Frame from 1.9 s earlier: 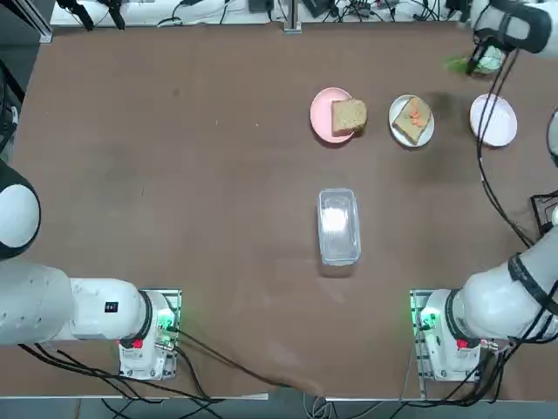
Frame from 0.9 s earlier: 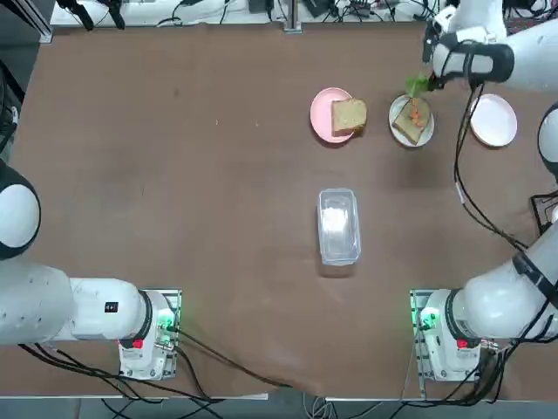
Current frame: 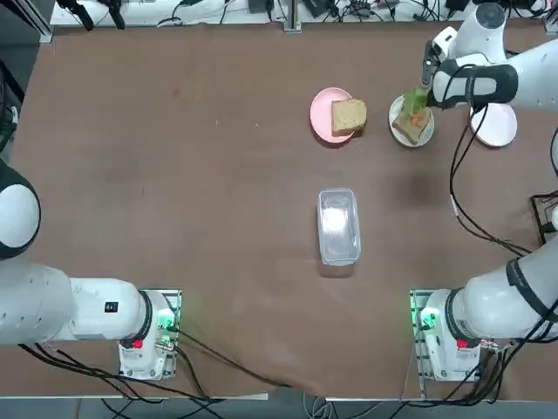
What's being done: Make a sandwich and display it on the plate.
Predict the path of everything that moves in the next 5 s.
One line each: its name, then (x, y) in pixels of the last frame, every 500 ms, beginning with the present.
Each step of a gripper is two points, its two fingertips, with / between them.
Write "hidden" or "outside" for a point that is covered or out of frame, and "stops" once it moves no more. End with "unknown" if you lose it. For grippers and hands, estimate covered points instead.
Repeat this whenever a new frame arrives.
right gripper: (427, 102)/(429, 105) (425, 107)/(427, 110) (425, 111)/(426, 113) (431, 106)/(433, 114) (427, 99)/(431, 104) (408, 89)/(418, 89) (389, 78)/(405, 74) (371, 79)/(390, 77) (362, 91)/(380, 94) (359, 101)/(376, 106) (357, 107)/(374, 112)

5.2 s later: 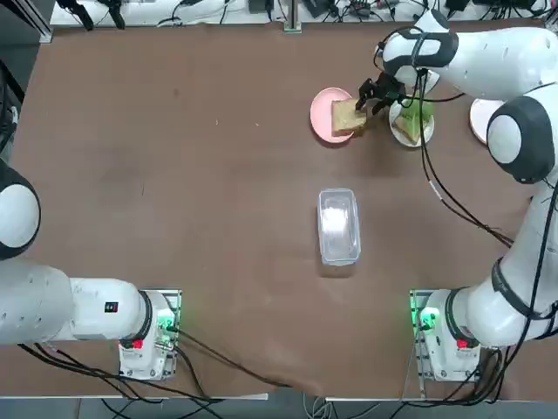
plain bread slice: (349, 116) (349, 116) (349, 116) (349, 115) (354, 111) (375, 100) (395, 89) (408, 89) (414, 99) (419, 110) (419, 113)
right gripper: (357, 109)/(373, 113) (357, 110)/(371, 114) (357, 111)/(367, 115) (359, 109)/(366, 111) (365, 103)/(370, 105) (386, 90)/(390, 92) (406, 77)/(410, 78) (420, 74)/(423, 76) (425, 83)/(428, 84) (431, 91)/(434, 93) (431, 95)/(434, 96)

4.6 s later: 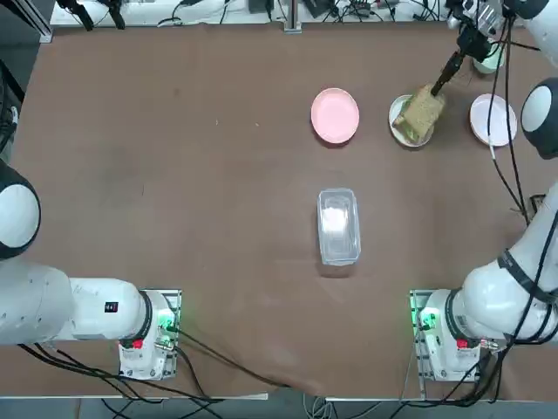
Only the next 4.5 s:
right gripper: (432, 93)/(435, 95) (431, 95)/(433, 97) (430, 96)/(432, 97) (430, 93)/(433, 95) (431, 88)/(434, 91) (434, 75)/(437, 77) (449, 48)/(458, 45) (467, 21)/(482, 18) (469, 18)/(493, 17) (467, 21)/(497, 20)

